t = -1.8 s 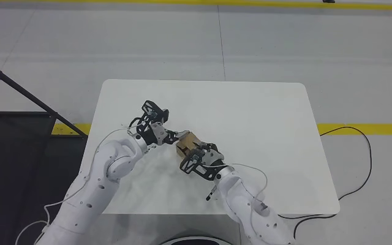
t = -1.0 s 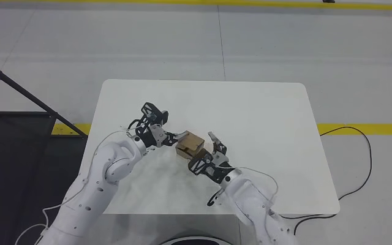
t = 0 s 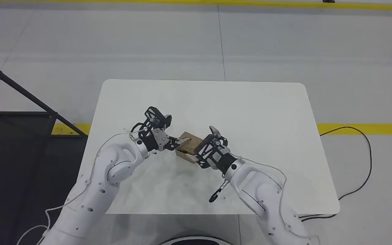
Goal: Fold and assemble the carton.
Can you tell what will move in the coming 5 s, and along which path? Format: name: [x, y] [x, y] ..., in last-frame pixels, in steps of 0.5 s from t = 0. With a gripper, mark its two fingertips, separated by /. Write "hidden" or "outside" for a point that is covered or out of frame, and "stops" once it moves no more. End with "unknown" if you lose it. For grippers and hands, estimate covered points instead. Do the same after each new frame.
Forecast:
robot's right gripper: [185, 157]/[213, 127] [184, 163]/[209, 132] [184, 158]/[202, 135] [186, 153]/[197, 138] [187, 152]/[196, 140] [185, 154]/[193, 142] stops

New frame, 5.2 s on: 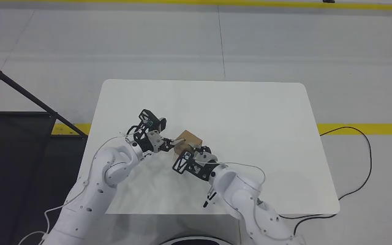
robot's left gripper: [164, 120]/[186, 142] [164, 120]/[186, 143] [164, 119]/[186, 142] [164, 120]/[186, 143] [162, 119]/[184, 141] [148, 121]/[171, 138] [155, 126]/[177, 144] [159, 126]/[179, 147] [161, 128]/[182, 150] [156, 123]/[178, 145] [147, 117]/[171, 137]

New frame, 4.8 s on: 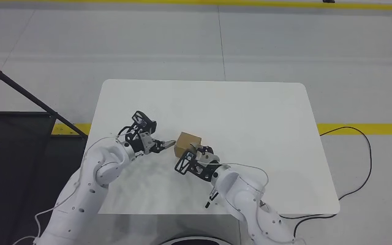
robot's left gripper: [154, 123]/[176, 145] [153, 116]/[176, 136] [161, 119]/[183, 139] [163, 120]/[184, 141] [164, 119]/[185, 140] [164, 119]/[185, 140] [164, 119]/[186, 140] [165, 120]/[186, 141] [165, 121]/[186, 143] [163, 122]/[183, 146] [160, 128]/[179, 153]
robot's right gripper: [186, 157]/[195, 142] [184, 158]/[193, 144] [183, 162]/[194, 143] [183, 164]/[195, 143] [180, 163]/[189, 145] [179, 160]/[187, 145] stops

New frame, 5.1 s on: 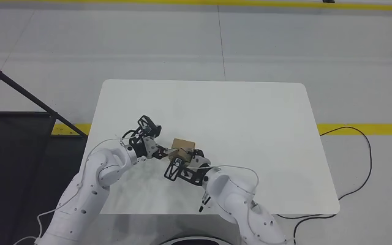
robot's left gripper: [159, 127]/[179, 152] [159, 126]/[179, 150] [160, 126]/[179, 150] [158, 124]/[178, 148] [157, 126]/[177, 151] [153, 122]/[174, 147] [152, 122]/[174, 148] [153, 123]/[175, 148] [153, 123]/[175, 148] [144, 122]/[169, 144] [144, 123]/[169, 145]
robot's right gripper: [177, 163]/[186, 145] [181, 157]/[194, 140] [181, 158]/[193, 141] [181, 159]/[198, 136] [181, 160]/[203, 133] [191, 166]/[210, 135] [189, 165]/[207, 135] [191, 171]/[207, 138] [191, 171]/[207, 138] [191, 171]/[204, 138] [184, 171]/[195, 138]

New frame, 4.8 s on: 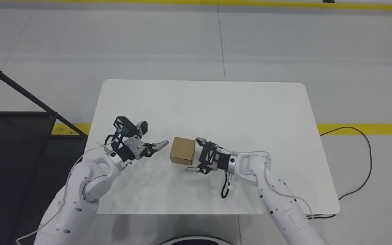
small brown cardboard carton: [183, 151] [182, 151] [183, 151] [184, 149] [186, 147] [194, 140] [207, 126] [215, 114] [221, 62] [227, 35] [260, 9]
robot's right gripper: [186, 172]/[198, 138] [182, 171]/[193, 138] [182, 169]/[192, 137] [179, 168]/[189, 136] [179, 164]/[186, 139] [192, 152]/[202, 127] [203, 143]/[216, 117] [207, 133]/[222, 108] [217, 78]/[235, 51] [222, 52]/[244, 21] [241, 36]/outside

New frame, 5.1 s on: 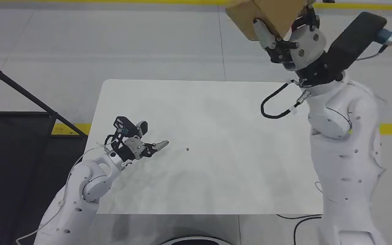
small brown cardboard carton: [268, 3] [274, 9] [280, 16] [316, 22] [307, 25] [281, 38] [259, 54] [243, 78] [226, 107] [210, 133] [204, 141]
robot's left gripper: [144, 123]/[169, 145] [144, 123]/[169, 145] [144, 123]/[169, 145] [144, 123]/[169, 145] [144, 123]/[169, 145] [144, 123]/[169, 145] [144, 123]/[169, 145] [144, 123]/[169, 145] [142, 123]/[166, 145] [139, 123]/[161, 145] [139, 123]/[161, 145]
robot's right gripper: [252, 29]/outside [258, 34]/outside [246, 56]/outside [299, 55]/[356, 1] [315, 57]/[353, 1] [250, 79]/[289, 26] [252, 78]/[291, 28] [235, 105]/[252, 69] [230, 115]/[243, 81] [206, 154]/[211, 120] [204, 158]/[210, 125]

